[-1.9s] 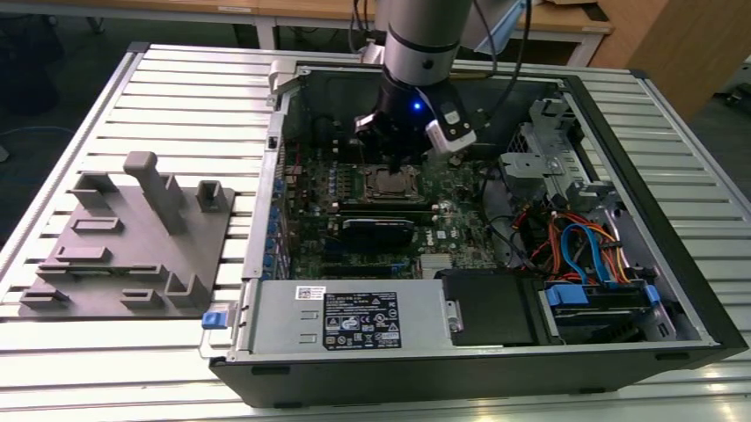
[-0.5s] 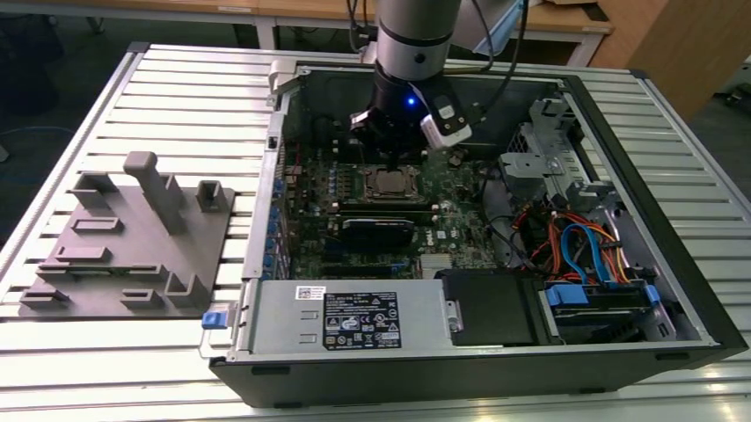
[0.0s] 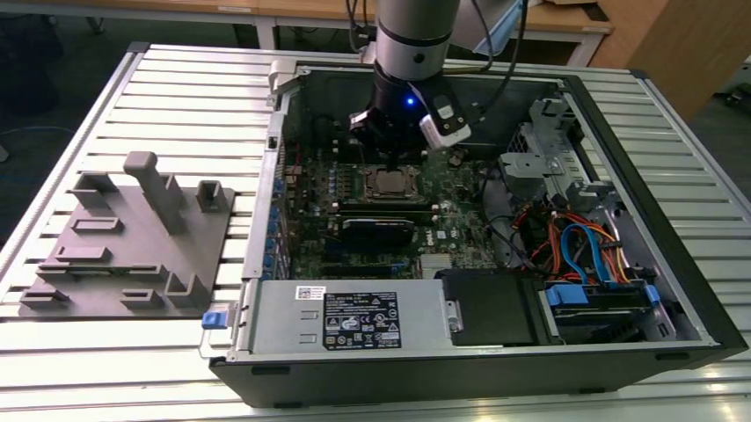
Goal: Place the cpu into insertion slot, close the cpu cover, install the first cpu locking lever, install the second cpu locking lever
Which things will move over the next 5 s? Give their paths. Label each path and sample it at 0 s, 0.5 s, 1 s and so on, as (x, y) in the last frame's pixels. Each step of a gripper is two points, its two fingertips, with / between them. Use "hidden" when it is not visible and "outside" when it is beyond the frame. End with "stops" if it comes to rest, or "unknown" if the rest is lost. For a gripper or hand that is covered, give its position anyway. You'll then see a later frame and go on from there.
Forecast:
gripper: (390, 176)/(390, 176) (389, 176)/(389, 176) (387, 176)/(387, 176) (383, 176)/(383, 176) (378, 176)/(378, 176) (371, 176)/(371, 176) (369, 176)/(369, 176) (369, 176)/(369, 176) (369, 175)/(369, 175) (366, 174)/(366, 174) (361, 174)/(361, 174)

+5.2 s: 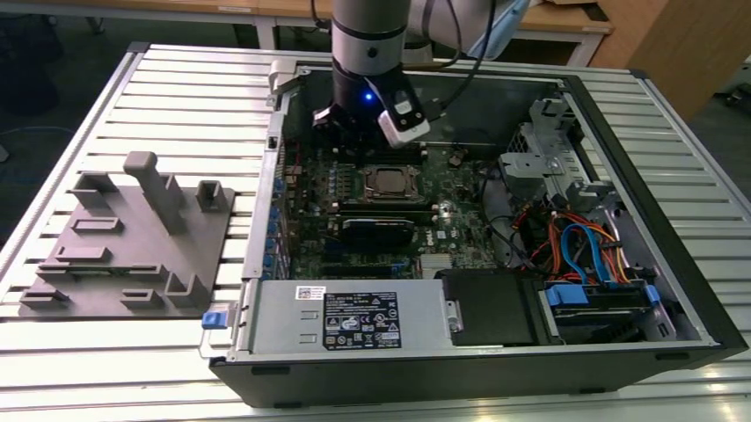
gripper: (360, 174)/(360, 174) (357, 173)/(357, 173) (356, 171)/(356, 171) (355, 168)/(355, 168) (352, 166)/(352, 166) (352, 162)/(352, 162) (352, 159)/(352, 159) (352, 156)/(352, 156) stops

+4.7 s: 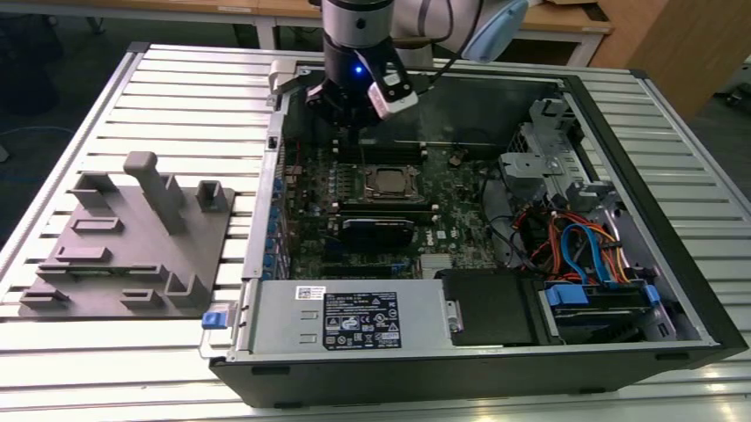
metal cpu locking lever: (361, 154) (363, 153) (365, 152) (367, 151) (369, 151) (372, 152) (375, 152) (379, 153) (382, 154) stops
gripper: (353, 152)/(353, 152) (355, 153)/(355, 153) (358, 153)/(358, 153) (361, 153)/(361, 153) (364, 153)/(364, 153) (367, 154)/(367, 154) (367, 154)/(367, 154) stops

